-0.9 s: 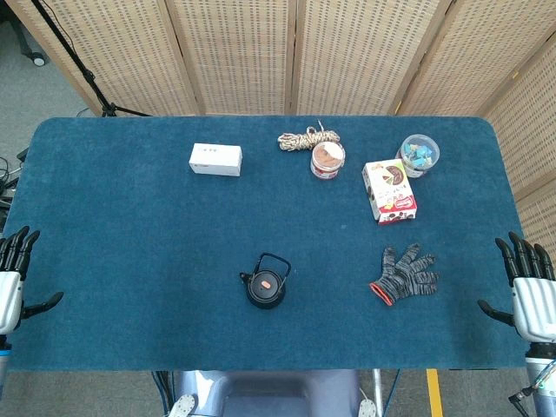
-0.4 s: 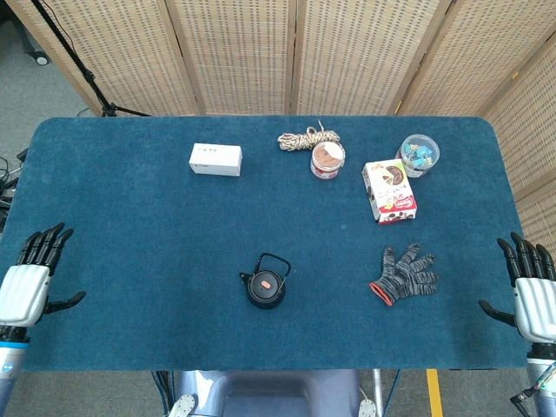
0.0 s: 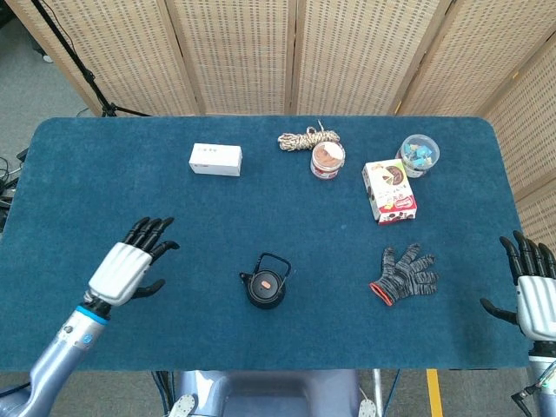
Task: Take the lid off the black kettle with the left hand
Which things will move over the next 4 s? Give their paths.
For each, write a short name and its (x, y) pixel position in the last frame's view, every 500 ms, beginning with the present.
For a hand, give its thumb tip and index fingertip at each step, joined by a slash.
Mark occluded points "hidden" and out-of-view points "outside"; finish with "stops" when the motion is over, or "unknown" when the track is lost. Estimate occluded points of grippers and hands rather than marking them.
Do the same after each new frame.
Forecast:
black kettle lid with orange knob: (266, 285) (266, 285) (266, 285) (266, 285) (266, 285) (266, 284) (257, 272) (218, 255) (216, 258)
left robot hand: (163, 281)/(178, 247) (249, 288)/(263, 268) (259, 286)/(269, 272) (261, 287)/(270, 275) (264, 288)/(271, 281) (264, 287)/(271, 280) (255, 274)/(261, 267) (215, 255)/(222, 248) (215, 259)/(220, 252)

